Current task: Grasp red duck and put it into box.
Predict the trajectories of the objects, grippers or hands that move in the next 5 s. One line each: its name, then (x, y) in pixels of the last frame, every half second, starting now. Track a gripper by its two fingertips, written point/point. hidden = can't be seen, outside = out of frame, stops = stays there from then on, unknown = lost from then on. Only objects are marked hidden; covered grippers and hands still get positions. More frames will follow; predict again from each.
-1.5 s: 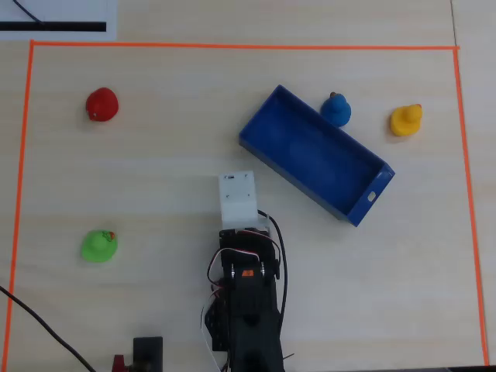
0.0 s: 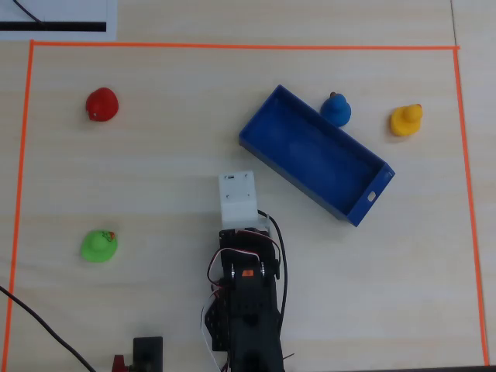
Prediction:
gripper: (243, 232)/(238, 232) (243, 232)/(238, 232) (243, 232)/(238, 232) (211, 183)/(199, 186) (140, 151)/(118, 159) (129, 122)/(104, 129) (120, 110)/(93, 116) (110, 104)/(81, 111) (108, 96)/(90, 102) (117, 95)/(111, 97) (207, 56)/(200, 55)

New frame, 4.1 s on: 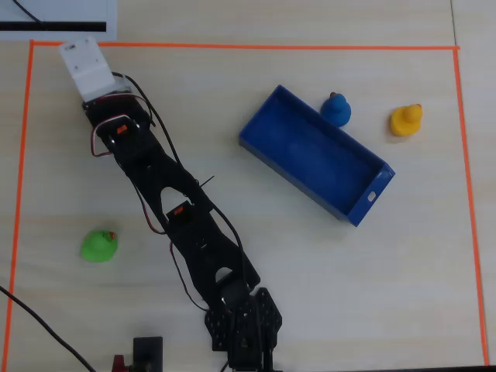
gripper: (106, 93)/(97, 96) (124, 94)/(117, 95) (249, 59)/(242, 57) (357, 155)/(352, 151) (348, 164)/(343, 160) (345, 165)/(325, 147) (311, 107)/(311, 107) (246, 223)/(246, 223) (242, 232)/(242, 232) stops

